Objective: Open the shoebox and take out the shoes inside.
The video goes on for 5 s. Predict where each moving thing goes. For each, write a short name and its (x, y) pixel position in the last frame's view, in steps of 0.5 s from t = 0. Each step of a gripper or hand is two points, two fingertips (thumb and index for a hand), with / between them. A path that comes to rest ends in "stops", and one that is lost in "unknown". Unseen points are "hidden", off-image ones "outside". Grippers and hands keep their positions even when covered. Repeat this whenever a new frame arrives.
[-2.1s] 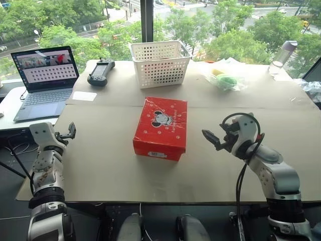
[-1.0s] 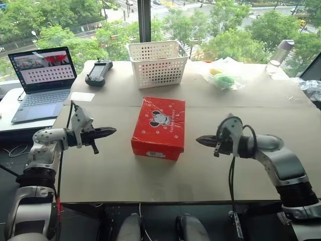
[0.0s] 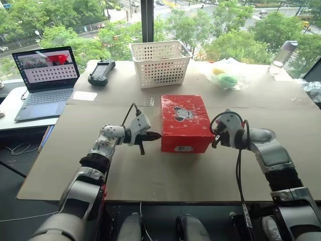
red shoebox: (185, 124) (187, 127) (187, 133) (181, 134) (182, 134) (179, 131) (173, 128) (158, 133) stops
left gripper: (161, 137)/(160, 135) (166, 144)/(165, 142) (160, 147)/(160, 145) (147, 144)/(146, 142) (132, 139)/(131, 138) (134, 155)/(132, 154) (136, 156)/(134, 154) (138, 153)/(136, 151) (130, 127)/(128, 126) (136, 129)/(135, 128) (137, 130)/(135, 128)
right gripper: (206, 133)/(207, 131) (211, 136)/(212, 134) (209, 144)/(210, 142) (204, 144)/(205, 142) (205, 141)/(206, 139) (201, 129)/(202, 127) (193, 108)/(195, 106) (181, 88)/(183, 87) (180, 112)/(183, 107) (174, 131)/(181, 121) (176, 132)/(183, 122)

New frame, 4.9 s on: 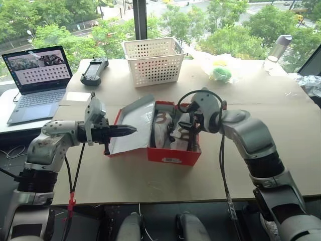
white sneaker: (184, 133) (184, 133) (184, 129) (186, 117) (206, 116) (227, 114) (233, 120) (238, 125) (229, 122) (236, 123) (236, 123)
right gripper: (176, 132)/(183, 122) (176, 134)/(183, 124) (178, 127)/(182, 122) (180, 111)/(183, 106) (205, 111)/(208, 106) (230, 110)/(233, 106) (235, 117)/(240, 111) (239, 121)/(246, 112) (240, 78)/(258, 72) (172, 124)/(185, 116) (160, 127)/(173, 119)
human hand on the left: outside outside outside outside outside outside (0, 87)/(12, 83) (0, 68)/(22, 63) outside outside outside

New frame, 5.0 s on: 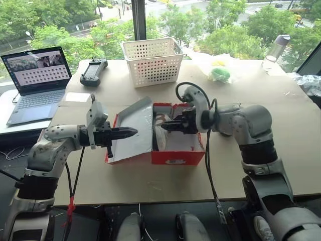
red shoebox: (157, 134) (155, 133) (152, 133) (153, 133) (156, 132) (159, 128) (162, 127) stops
white sneaker: (161, 132) (160, 132) (159, 132) (160, 132) (162, 131) (165, 118) (221, 81) (266, 108) (262, 129) (261, 126) (262, 126)
left gripper: (138, 132)/(136, 130) (138, 132)/(136, 130) (138, 132)/(136, 130) (138, 131)/(136, 130) (138, 130)/(136, 129) (138, 130)/(137, 128) (140, 130)/(139, 128) (142, 130)/(140, 129) (143, 133)/(142, 132) (147, 131)/(145, 130) (143, 127)/(142, 125)
right gripper: (160, 127)/(173, 119) (156, 130)/(169, 123) (153, 133)/(167, 125) (156, 133)/(166, 126) (162, 132)/(167, 126) (164, 117)/(168, 113) (217, 83)/(221, 79) (257, 108)/(262, 104) (252, 129)/(257, 125) (248, 127)/(262, 122) (262, 97)/(275, 97)

